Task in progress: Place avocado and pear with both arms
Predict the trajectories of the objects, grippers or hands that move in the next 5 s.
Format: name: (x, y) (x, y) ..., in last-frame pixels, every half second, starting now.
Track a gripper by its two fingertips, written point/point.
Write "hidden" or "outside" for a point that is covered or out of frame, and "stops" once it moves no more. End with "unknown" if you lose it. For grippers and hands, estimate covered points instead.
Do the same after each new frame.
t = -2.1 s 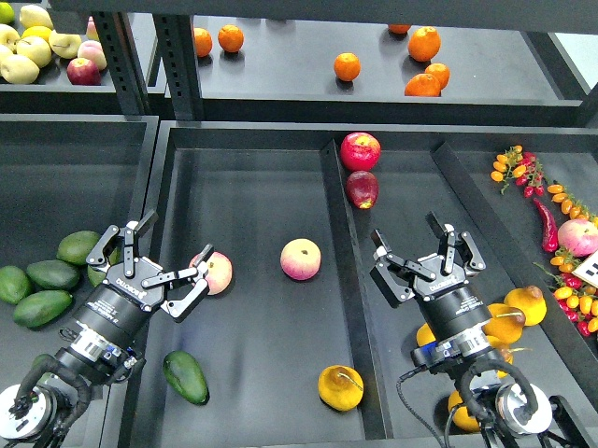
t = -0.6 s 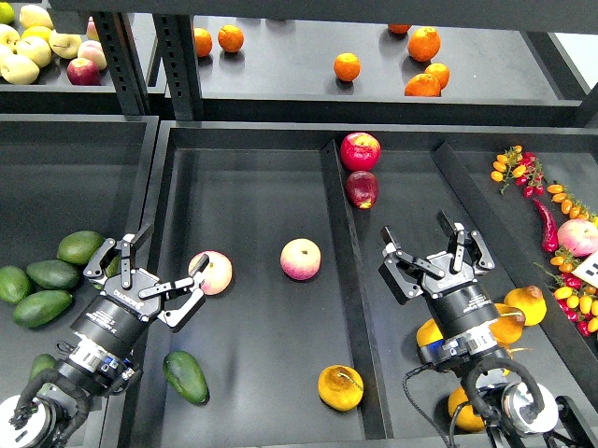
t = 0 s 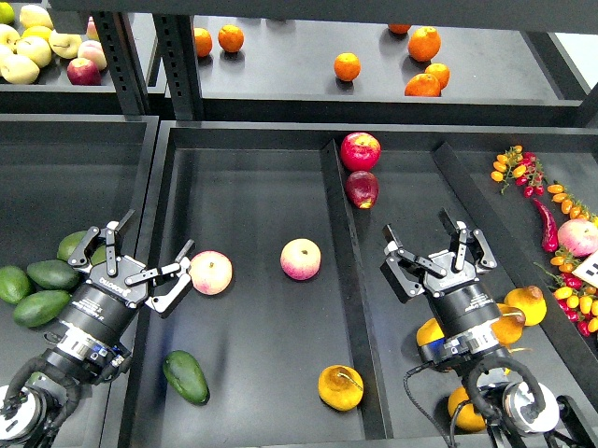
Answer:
robot's left gripper: (173, 202)/(221, 241) (222, 207)/(236, 268) (225, 223)/(214, 280) (227, 304)/(184, 341) (226, 318)/(187, 360) (217, 362)/(173, 399) (205, 363)/(163, 399) (189, 368)/(146, 403) (193, 359)/(153, 394) (194, 355)/(158, 387) (198, 368)/(169, 394)
robot's right gripper: (431, 222)/(383, 234) (438, 205)/(388, 217) (472, 179)/(422, 185) (469, 181)/(419, 188) (465, 189)/(416, 195) stops

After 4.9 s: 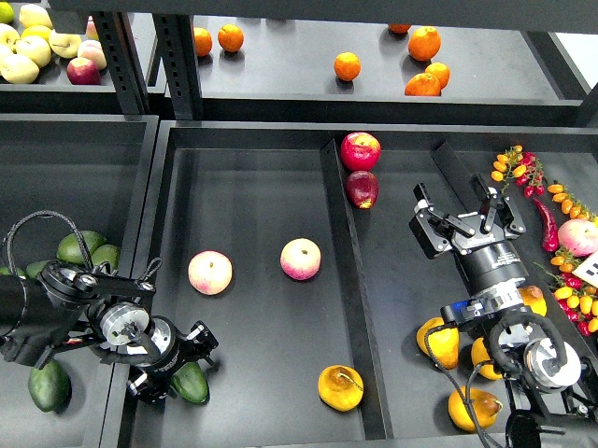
green avocado: (186, 377) (192, 380) (230, 370) (214, 350) (178, 321) (172, 316) (84, 344) (68, 379) (72, 392) (73, 392) (73, 409)
robot's left gripper: (198, 366)/(168, 393) (205, 374)/(183, 395) (237, 363)/(216, 383) (222, 341)/(200, 362) (172, 310)/(148, 330) (108, 322)/(80, 340) (76, 344)/(46, 360) (75, 371)/(45, 386) (87, 392)/(56, 406) (88, 387)/(55, 402) (88, 368)/(39, 390)
robot's right gripper: (465, 186)/(416, 193) (465, 188)/(416, 195) (462, 187)/(413, 195) (454, 187)/(406, 196) (443, 189)/(394, 198) (397, 171)/(350, 187) (393, 159)/(345, 177) (396, 156)/(348, 174) (397, 170)/(349, 187) stops

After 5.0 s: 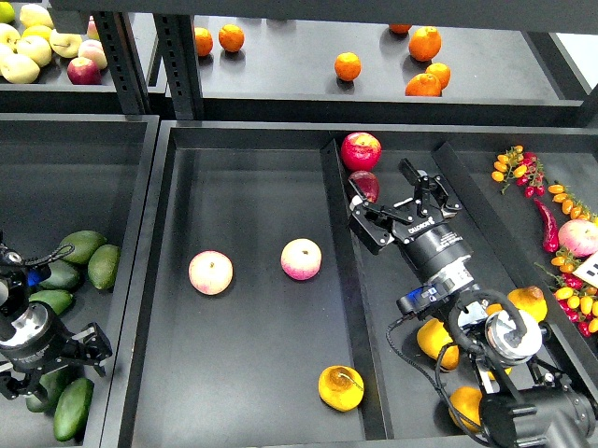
robot's left gripper: (88, 370)/(39, 392) (99, 256)/(53, 292) (128, 165)/(117, 221) (124, 137)/(155, 188) (63, 174)/(114, 201) (105, 185)/(155, 207) (143, 204)/(191, 225) (143, 209)/(191, 230) (148, 214)/(196, 237) (152, 216)/(200, 240) (154, 216)/(201, 240)
robot's right gripper: (395, 174)/(348, 191) (382, 183)/(336, 201) (369, 190)/(324, 211) (352, 209)/(308, 232) (322, 221)/(289, 264) (307, 250)/(288, 302) (357, 274)/(351, 327) (360, 341)/(361, 396) (352, 351)/(354, 404) (353, 366)/(354, 419) (353, 367)/(353, 414)

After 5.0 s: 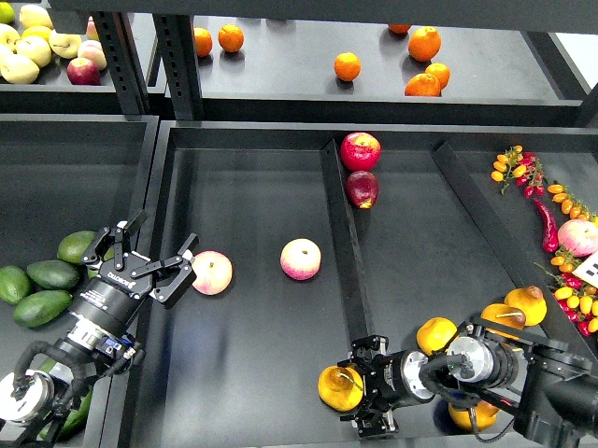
yellow pear: (341, 388) (340, 394) (339, 388) (338, 381) (389, 322) (402, 346) (416, 370) (421, 375) stops
robot's right gripper: (352, 367)/(353, 414) (350, 377)/(351, 410) (343, 352)/(341, 375) (354, 302)/(350, 324) (421, 309)/(416, 332) (433, 367)/(430, 392) (434, 368)/(430, 395) (436, 344)/(430, 382) (395, 224)/(366, 260) (370, 179)/(330, 209) (391, 189)/(350, 215)

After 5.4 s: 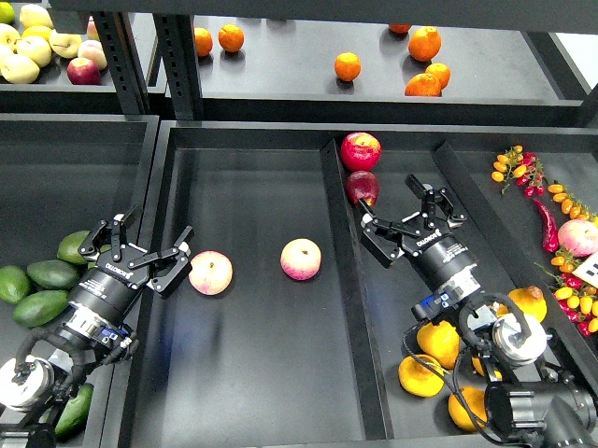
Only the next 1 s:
robot's left gripper: (149, 210)/(196, 233) (158, 208)/(204, 236) (164, 193)/(211, 224)
robot's right gripper: (411, 198)/(368, 216) (413, 228)/(370, 242) (394, 190)/(351, 204)

